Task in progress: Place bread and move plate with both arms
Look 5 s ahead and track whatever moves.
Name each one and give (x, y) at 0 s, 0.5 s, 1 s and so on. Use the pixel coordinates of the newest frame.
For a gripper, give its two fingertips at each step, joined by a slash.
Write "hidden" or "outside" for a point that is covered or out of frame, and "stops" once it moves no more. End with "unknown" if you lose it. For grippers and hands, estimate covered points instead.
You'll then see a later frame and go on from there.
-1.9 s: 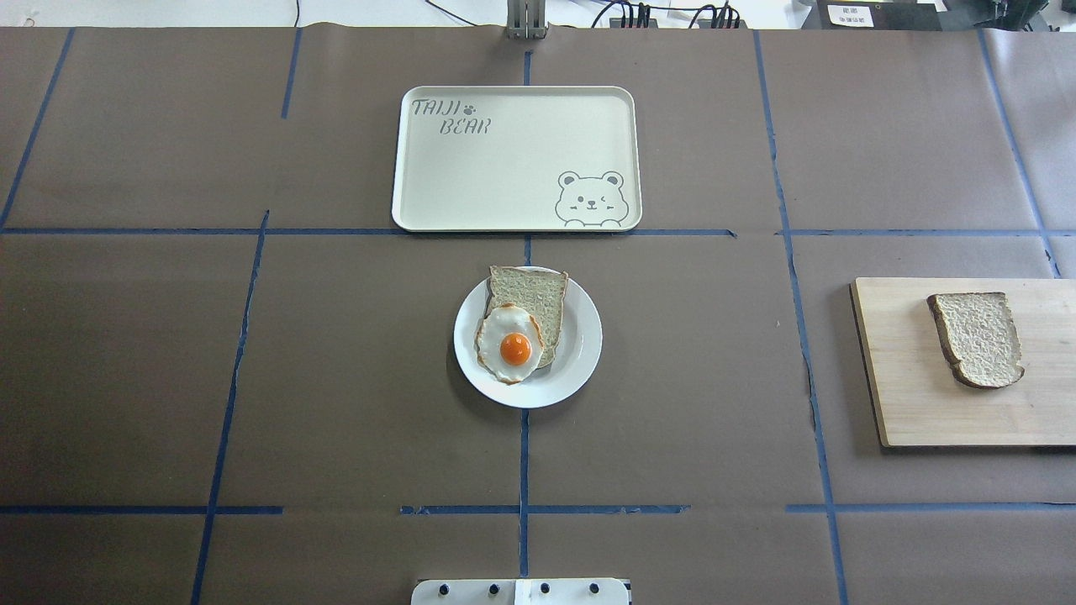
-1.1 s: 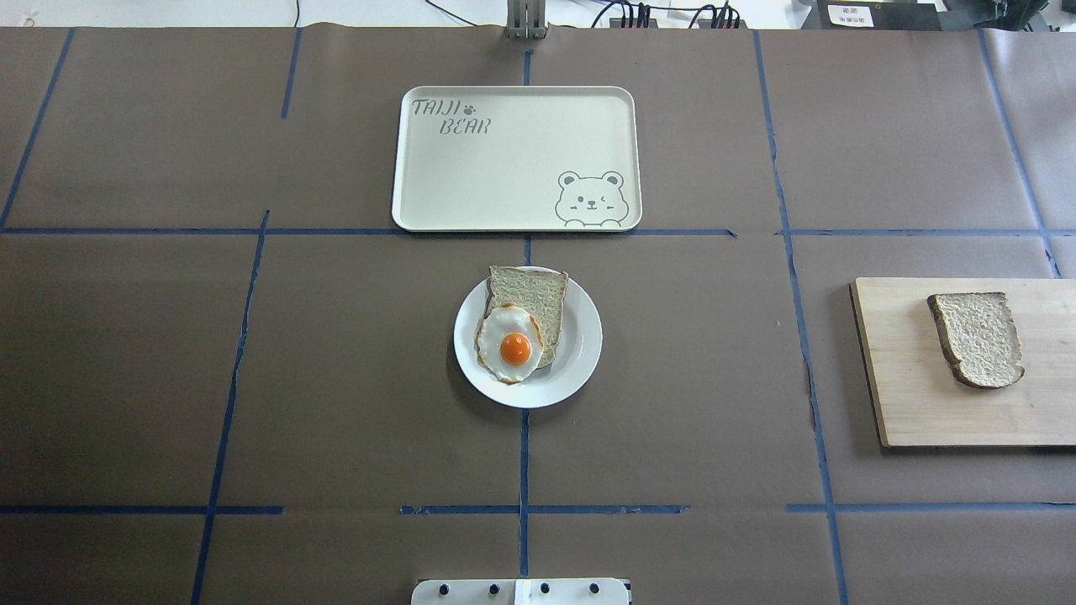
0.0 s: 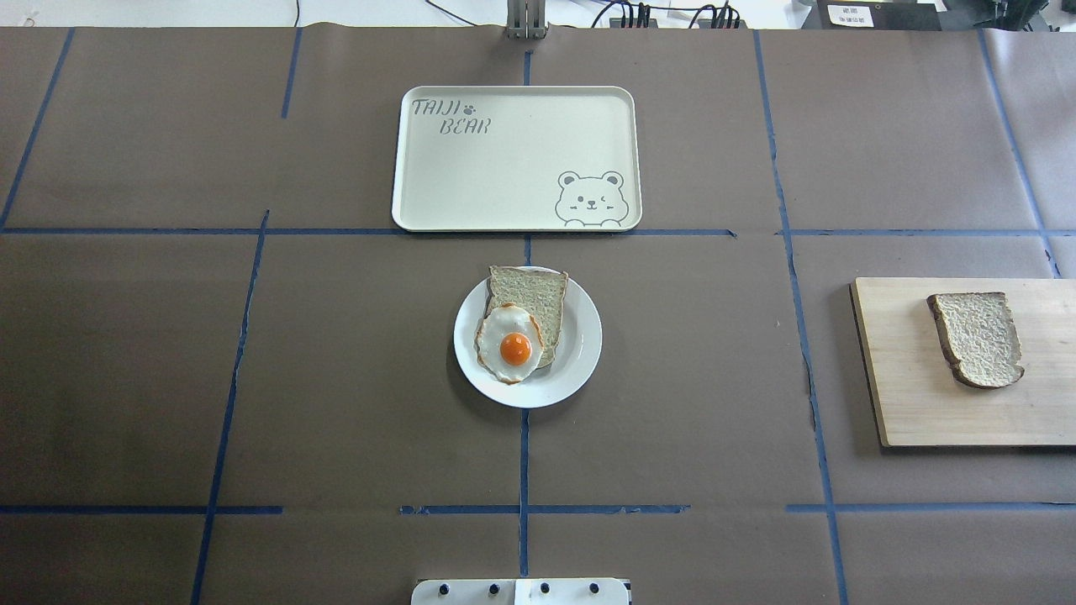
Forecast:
dark-crusted bread slice: (977, 338) (977, 338) (977, 338) (978, 338) (980, 338) (982, 338) (980, 337) (962, 327) (846, 290) (730, 254) (633, 237)
robot's left gripper: outside outside/(25, 248) (47, 267)/(105, 261) (95, 269)/(152, 260) (103, 269)/(159, 259) (103, 269)/(159, 259) (107, 272)/(163, 263) (111, 274)/(167, 265) (116, 277)/(172, 268) stops
robot's right gripper: outside outside (1005, 296)/(1063, 305) (978, 323)/(1036, 332) (987, 328)/(1034, 335) (996, 331)/(1026, 336) (1007, 332)/(1011, 332) (1000, 318)/(1003, 319) (956, 263)/(958, 264) (793, 208)/(795, 209) (589, 276)/(592, 278)

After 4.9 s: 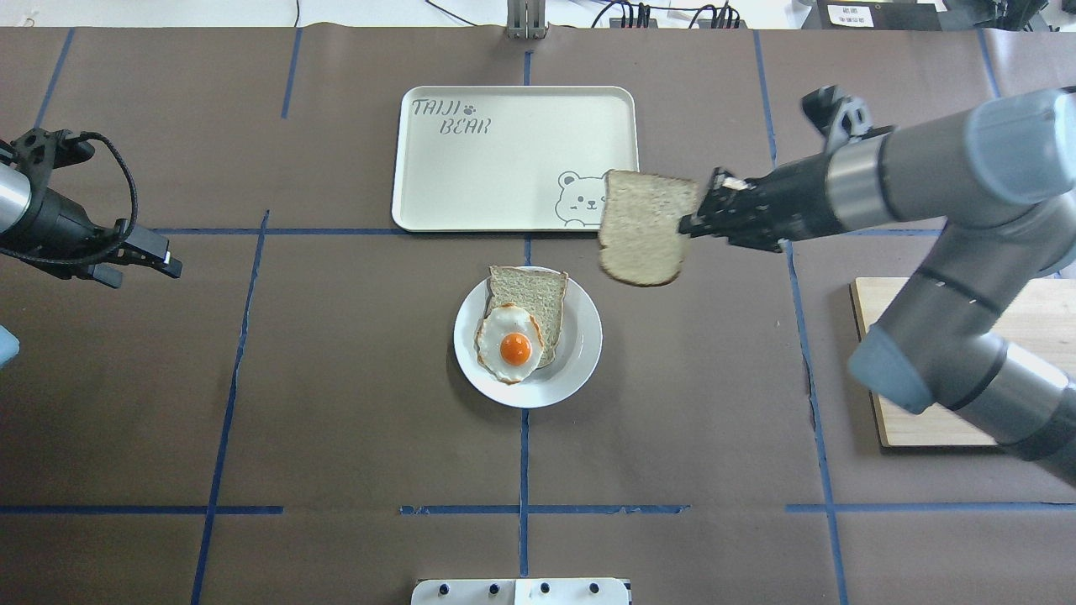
dark-crusted bread slice: (646, 227) (600, 264) (555, 301) (519, 329) (519, 329) (519, 329) (519, 329) (519, 329) (519, 329) (521, 329) (535, 326)
robot's left gripper: (121, 282)/(177, 273) (122, 283)/(178, 274) (124, 284)/(180, 275) (172, 278)/(227, 267) (270, 273)/(323, 257) (351, 308)/(390, 289) (405, 334)/(423, 324) (438, 343)/(453, 336) (462, 355)/(477, 348) (470, 362)/(483, 356) (482, 356)/(488, 353)
robot's right gripper: (631, 251)/(633, 253) (554, 319)/(556, 320) (552, 332)/(555, 333) (553, 282)/(596, 306) (645, 207)/(705, 232) (759, 213)/(831, 214) (814, 222)/(886, 214) (820, 225)/(892, 217) (828, 230)/(900, 222) stops

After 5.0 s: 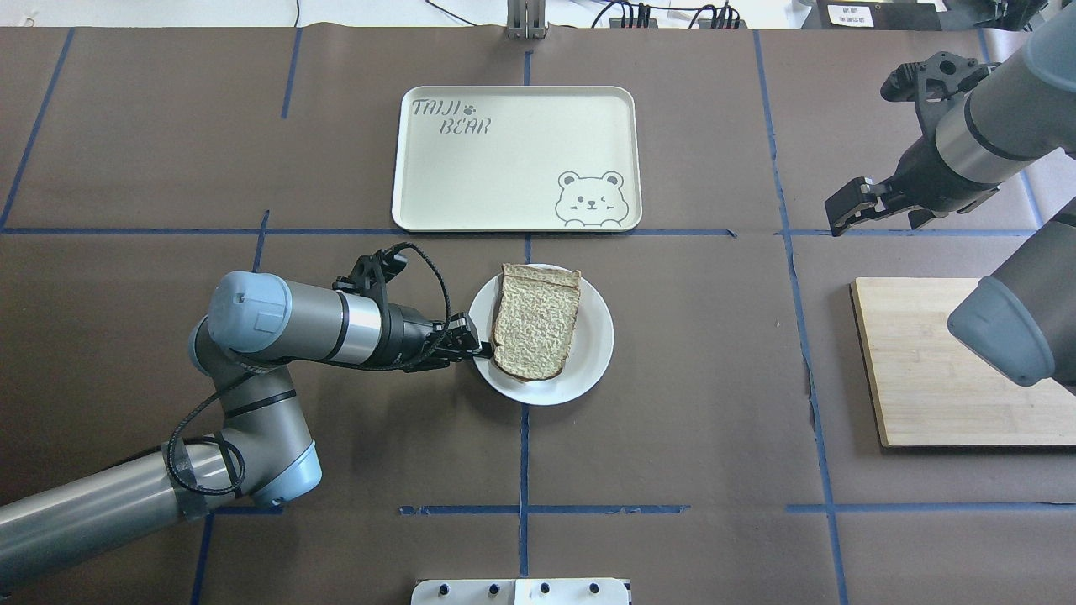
dark-crusted bread slice: (535, 326) (531, 264) (527, 203) (521, 151) (509, 135) stops
round white plate: (540, 333) (537, 273) (535, 214) (529, 163) (514, 145) stops
pale bread slice: (538, 313) (531, 256) (524, 199) (515, 151) (503, 136) stops
fried egg: hidden hidden hidden (522, 172) (513, 155) stops
robot's left gripper: (482, 356)/(488, 353) (497, 324)/(499, 323) (492, 257)/(493, 255) (495, 200)/(495, 197) (490, 183)/(491, 181) (489, 178)/(490, 172) (424, 201)/(442, 165) (283, 143)/(319, 98) (88, 102)/(134, 70) outside outside
robot's right gripper: (834, 230)/(906, 222) (845, 225)/(919, 219) (939, 238)/(1013, 224) (1063, 228)/outside outside outside outside outside outside outside outside

